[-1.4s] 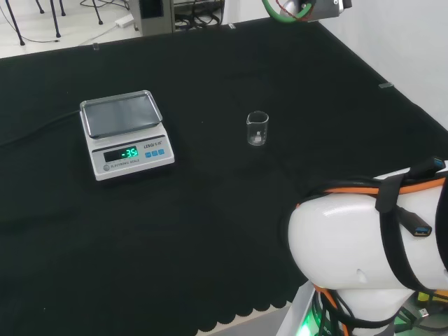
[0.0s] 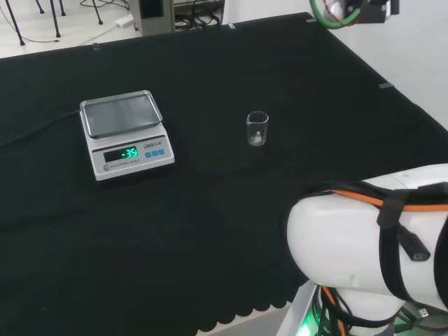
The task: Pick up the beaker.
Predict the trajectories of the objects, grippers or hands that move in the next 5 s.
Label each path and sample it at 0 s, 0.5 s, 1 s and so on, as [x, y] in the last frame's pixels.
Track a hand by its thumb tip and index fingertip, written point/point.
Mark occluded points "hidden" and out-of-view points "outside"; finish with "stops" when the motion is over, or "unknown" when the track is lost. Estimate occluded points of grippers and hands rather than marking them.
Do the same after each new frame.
white robot hand: outside [255, 38]/[300, 60] [248, 54]/[290, 76] [239, 73]/[277, 94] [237, 80]/[271, 101] [235, 99]/[266, 108] [237, 112]/[268, 115] [238, 120]/[268, 120] [239, 121]/[267, 118] [245, 124]/[270, 117] [247, 133]/[272, 124]

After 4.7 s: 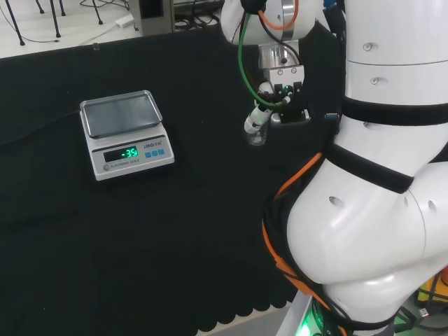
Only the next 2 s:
white robot hand: [248, 129]/[273, 120] [247, 136]/[272, 127] [247, 134]/[266, 127] [246, 131]/[263, 127] [244, 130]/[261, 127]

